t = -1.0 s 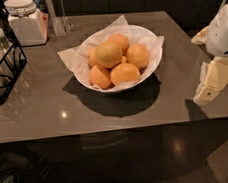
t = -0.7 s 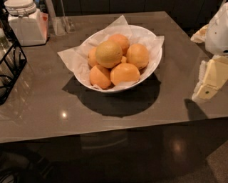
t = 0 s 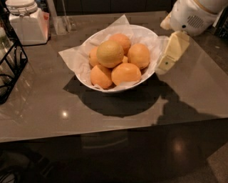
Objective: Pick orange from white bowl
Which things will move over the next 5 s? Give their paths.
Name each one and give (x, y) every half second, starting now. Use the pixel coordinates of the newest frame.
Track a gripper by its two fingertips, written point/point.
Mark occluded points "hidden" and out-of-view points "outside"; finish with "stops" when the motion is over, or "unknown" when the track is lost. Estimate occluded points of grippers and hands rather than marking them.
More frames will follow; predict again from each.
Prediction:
robot gripper: (158, 71)/(161, 26) (148, 63)/(153, 20) (139, 56)/(145, 15) (128, 58)/(132, 21) (119, 60)/(121, 24) (112, 62)/(114, 28) (110, 69)/(112, 34) (108, 70)/(110, 34) (107, 69)/(108, 33) (103, 69)/(104, 33) (105, 71)/(106, 35)

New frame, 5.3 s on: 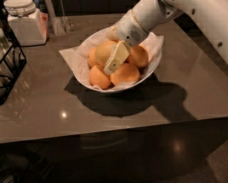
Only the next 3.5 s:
greenish orange: (109, 54) (109, 54) (109, 54) (109, 54) (109, 54) (109, 54) (109, 51) (113, 46)
robot gripper: (106, 72)/(107, 37) (106, 70)/(107, 39) (105, 68)/(108, 40) (105, 67)/(109, 42) (104, 67)/(108, 42) (104, 67)/(108, 43) (105, 65)/(109, 39) (108, 63)/(114, 34)

